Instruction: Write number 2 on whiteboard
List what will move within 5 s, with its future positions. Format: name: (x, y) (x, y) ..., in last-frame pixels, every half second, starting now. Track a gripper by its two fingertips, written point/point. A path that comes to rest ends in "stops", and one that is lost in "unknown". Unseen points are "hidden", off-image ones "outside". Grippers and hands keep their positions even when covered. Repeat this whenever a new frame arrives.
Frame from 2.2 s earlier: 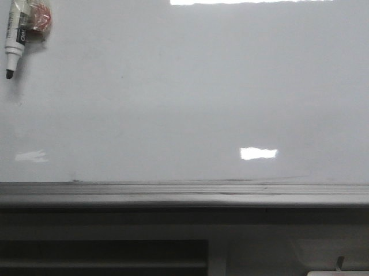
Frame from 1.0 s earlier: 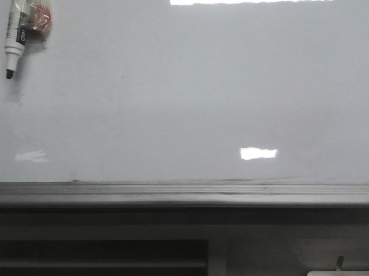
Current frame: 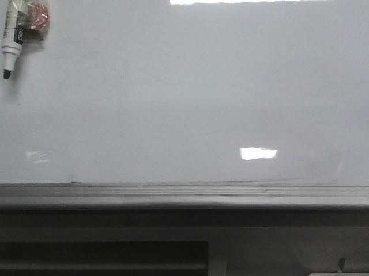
whiteboard marker with taped red magnet: (22, 28) (23, 28) (23, 28) (23, 27) (22, 22) (41, 17) (94, 21) (135, 20) (142, 20) (150, 19) (155, 18)
black gripper: outside outside outside (26, 8)/(7, 7) (32, 6)/(7, 6) (30, 0)/(6, 0) outside outside outside outside outside

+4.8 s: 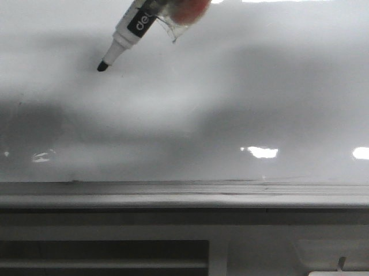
whiteboard marker with taped red magnet: (155, 18) hidden hidden hidden (262, 1) hidden (221, 4) (227, 9) (221, 35) (234, 30) (270, 18)
black gripper: outside outside outside outside outside outside outside outside (244, 11)/(262, 18) (259, 6)/(276, 12) (306, 0)/(319, 3)

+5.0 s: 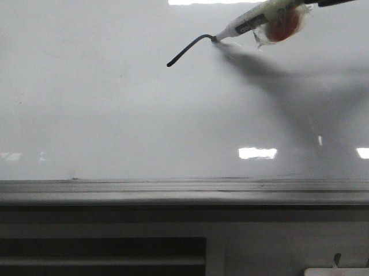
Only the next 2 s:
whiteboard marker with taped red magnet: (270, 18) (278, 108) (340, 49) hidden hidden
black gripper: (306, 0)/(319, 3) (308, 84)/(329, 87) outside outside outside

